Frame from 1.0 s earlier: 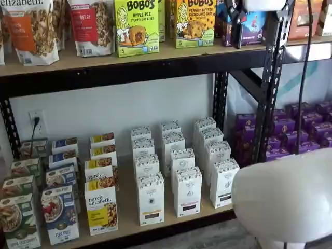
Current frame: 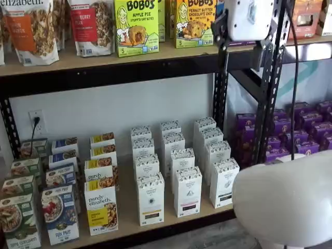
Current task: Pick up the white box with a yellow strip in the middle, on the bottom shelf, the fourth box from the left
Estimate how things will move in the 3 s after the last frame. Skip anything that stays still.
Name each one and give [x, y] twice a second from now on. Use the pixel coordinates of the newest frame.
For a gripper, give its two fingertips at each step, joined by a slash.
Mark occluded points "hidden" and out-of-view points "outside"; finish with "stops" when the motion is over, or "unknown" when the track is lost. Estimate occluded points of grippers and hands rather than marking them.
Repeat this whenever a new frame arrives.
gripper: [223, 69]/[253, 68] [217, 91]/[245, 87] [199, 118]/[225, 115] [183, 140]/[208, 134] [170, 154]/[193, 148] [161, 164]/[183, 157] [157, 165]/[178, 159]

